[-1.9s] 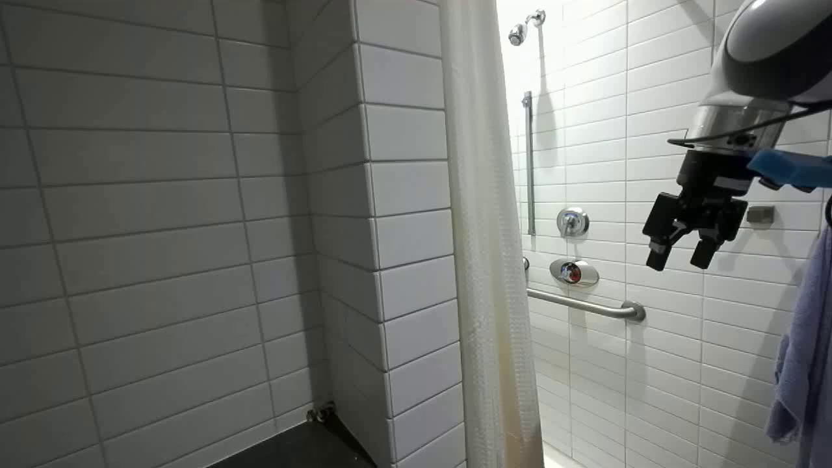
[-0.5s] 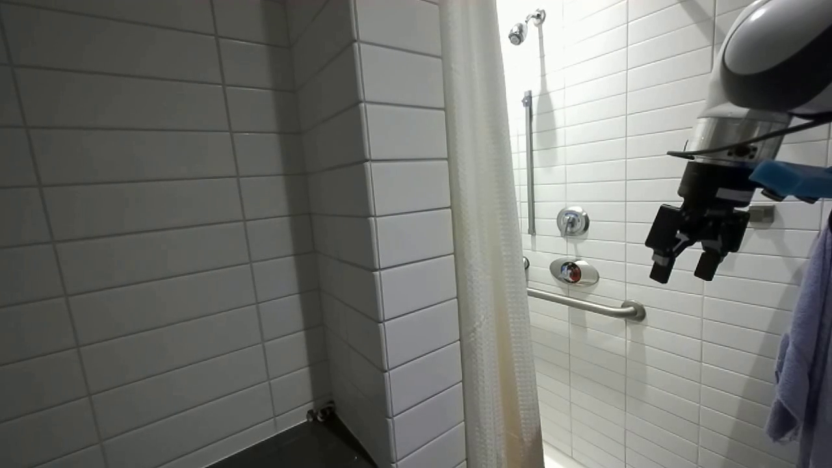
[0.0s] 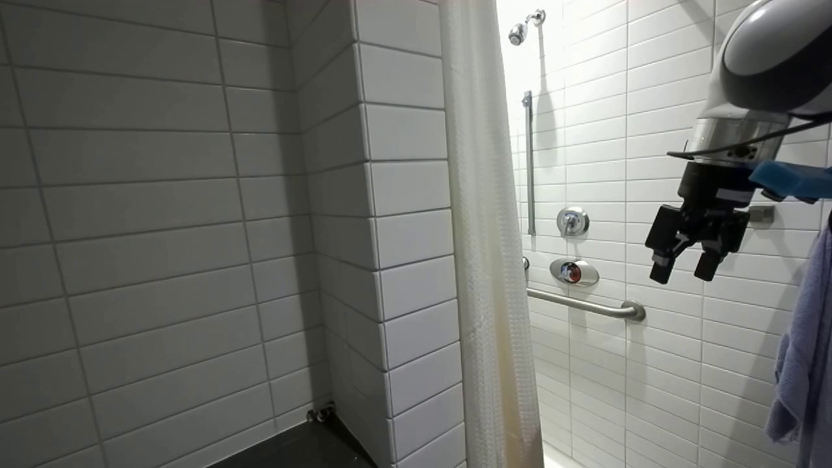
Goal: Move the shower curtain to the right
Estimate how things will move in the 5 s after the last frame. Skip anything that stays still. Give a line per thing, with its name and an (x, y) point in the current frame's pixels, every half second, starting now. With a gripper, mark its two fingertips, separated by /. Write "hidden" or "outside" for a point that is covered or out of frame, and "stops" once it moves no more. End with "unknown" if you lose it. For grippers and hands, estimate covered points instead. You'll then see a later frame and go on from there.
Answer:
gripper: (699, 281)/(659, 284) (699, 281)/(659, 284) (699, 281)/(659, 284) (697, 276)/(657, 278) (696, 270)/(655, 273) (709, 261)/(668, 265) (723, 215)/(691, 229) (699, 173)/(687, 191) (666, 159)/(669, 174) (662, 160)/(676, 172) (668, 161)/(693, 174)

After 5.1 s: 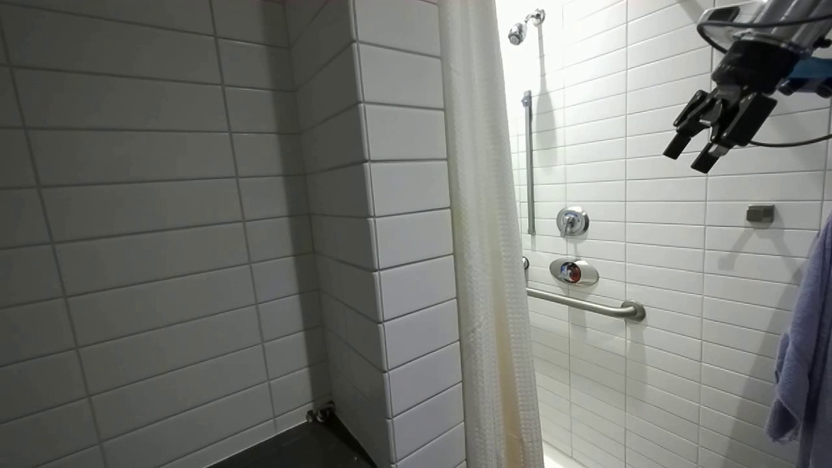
gripper: (669, 161)/(696, 174) (679, 165)/(707, 176) (692, 170)/(720, 179) (702, 170)/(732, 181) (702, 160)/(727, 174) (698, 150)/(717, 172) (698, 154)/(722, 177) (718, 156)/(746, 179) (723, 152)/(764, 174) (721, 143)/(765, 166) (721, 143)/(765, 165)

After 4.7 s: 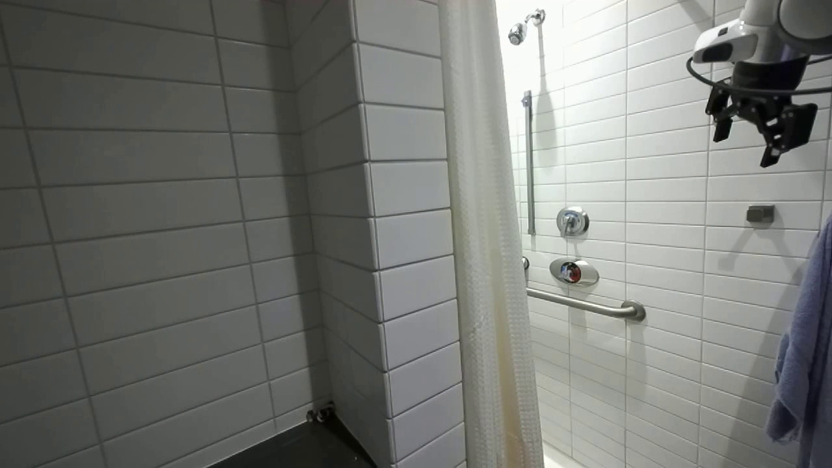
gripper: (721, 143)/(765, 165) (721, 142)/(765, 165) (698, 113)/(745, 131) (623, 94)/(666, 108) (578, 92)/(618, 103) (541, 98)/(579, 106) (519, 79)/(556, 90) (488, 63)/(525, 83) (482, 53)/(515, 80) (475, 25)/(495, 64) (463, 8)/(469, 52)

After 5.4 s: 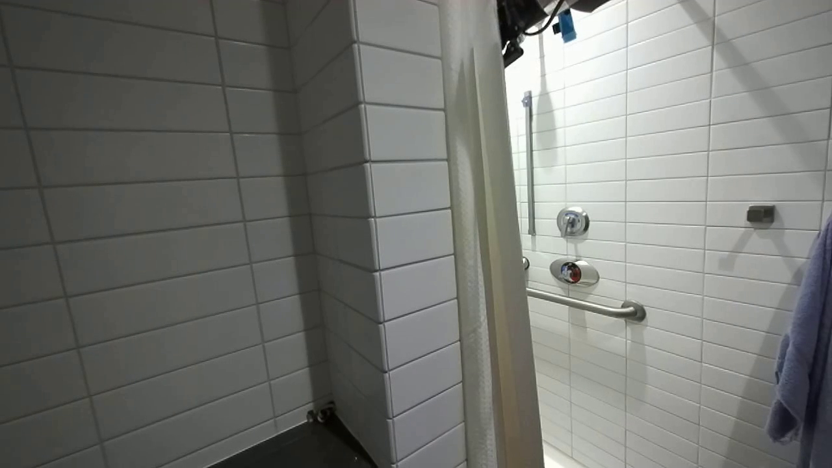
gripper: (463, 24)/(472, 67) (463, 22)/(473, 66) outside/(473, 41) outside/(482, 47) outside/(482, 47) outside/(482, 47) outside/(482, 47) outside/(482, 47) (516, 57)/(540, 94) (544, 61)/(577, 92) (531, 47)/(561, 83)

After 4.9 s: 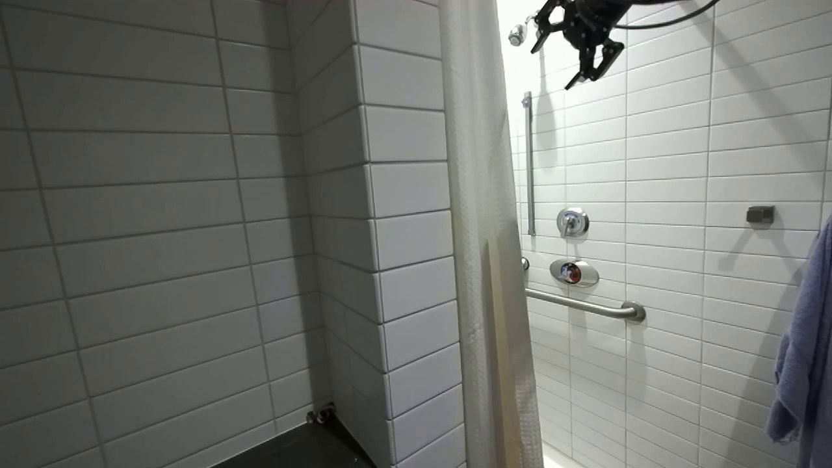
gripper: (534, 53)/(566, 86) (505, 25)/(530, 69) (521, 63)/(554, 96) (571, 75)/(616, 89) (539, 35)/(577, 62) outside/(528, 36) (498, 1)/(509, 46) (525, 46)/(542, 81) (528, 54)/(548, 87) (574, 66)/(607, 85) (609, 63)/(654, 64)

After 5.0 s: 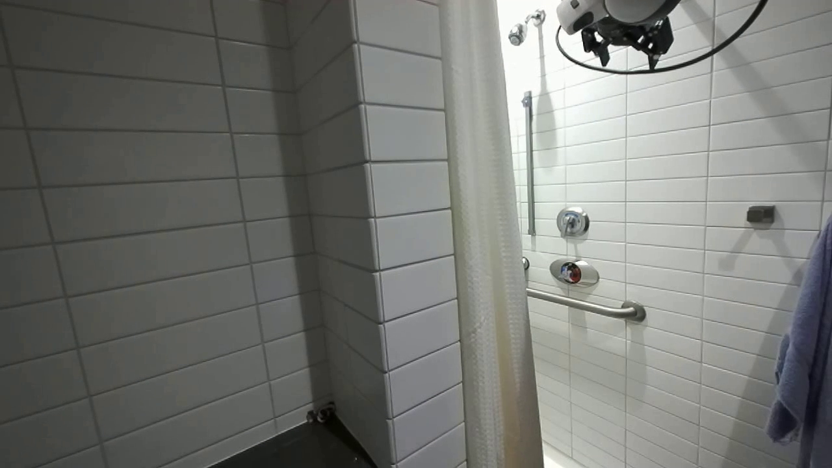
gripper: (609, 63)/(654, 64) (616, 72)/(665, 57) (553, 54)/(598, 49) (500, 25)/(541, 35) outside/(498, 24) outside/(482, 13) outside/(483, 14) outside/(483, 14) outside/(485, 16) (464, 3)/(477, 16) (471, 16)/(472, 17)

